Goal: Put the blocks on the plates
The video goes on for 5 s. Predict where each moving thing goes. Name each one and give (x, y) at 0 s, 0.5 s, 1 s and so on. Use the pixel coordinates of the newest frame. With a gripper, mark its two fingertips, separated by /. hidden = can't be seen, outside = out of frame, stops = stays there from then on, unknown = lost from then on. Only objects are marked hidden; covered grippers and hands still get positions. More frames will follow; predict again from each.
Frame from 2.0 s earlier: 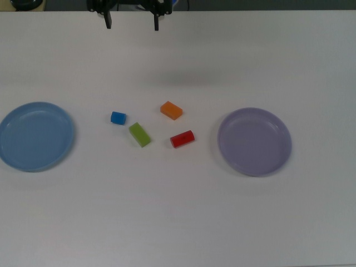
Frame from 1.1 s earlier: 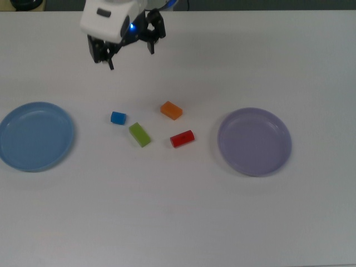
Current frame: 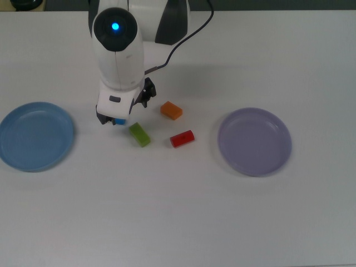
green block: (140, 135) (140, 135) (141, 134) (122, 134) (80, 129) (48, 125) (40, 128) (38, 131) stops
gripper: (114, 122)/(143, 106) (119, 132)/(147, 118) (135, 136)/(151, 128) (126, 136)/(136, 132) (71, 129)/(83, 127) (34, 120)/(47, 119) (36, 122)/(51, 121) (27, 122)/(63, 119) (117, 117)/(148, 101) (154, 111)/(176, 91) (156, 116)/(171, 101)

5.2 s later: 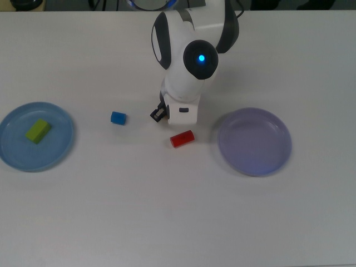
orange block: (172, 113) (160, 114) (113, 118) (54, 129) (25, 139) (24, 147) (26, 152) stops
small blue block: (118, 118) (118, 118) (118, 118) (118, 118) (118, 118) (118, 118) (118, 118) (118, 118) (118, 118) (119, 118) (137, 116)
gripper: (159, 118)/(171, 105) (158, 116)/(165, 109) (105, 114)/(116, 109) (51, 133)/(65, 133) (19, 132)/(32, 134) (13, 131)/(38, 136) (25, 101)/(59, 106) (88, 91)/(120, 98) (107, 113)/(136, 119) (114, 122)/(130, 125) (116, 119)/(130, 121)

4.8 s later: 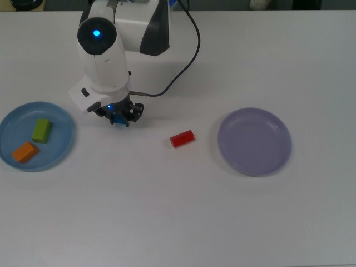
small blue block: (120, 118) (169, 111) (237, 125) (241, 133) (244, 135) stops
gripper: (115, 122)/(128, 124) (163, 117)/(177, 117) (230, 131)/(243, 128) (233, 136)/(251, 132) (221, 133)/(254, 128) (174, 132)/(204, 121) (166, 133)/(193, 118) (162, 137)/(184, 125) (164, 137)/(185, 126) (164, 140)/(192, 126) (173, 147)/(196, 135)

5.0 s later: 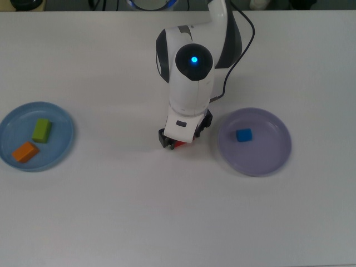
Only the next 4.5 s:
red cylinder block: (184, 139) (193, 137) (241, 126) (256, 138) (250, 156) (254, 163) stops
gripper: (173, 147)/(196, 135) (173, 147)/(193, 138) (226, 134)/(247, 126) (245, 145)/(266, 138) (238, 146)/(269, 138) (181, 109)/(217, 112) (125, 33)/(166, 40) (112, 27)/(153, 28) (119, 28)/(160, 29) unknown

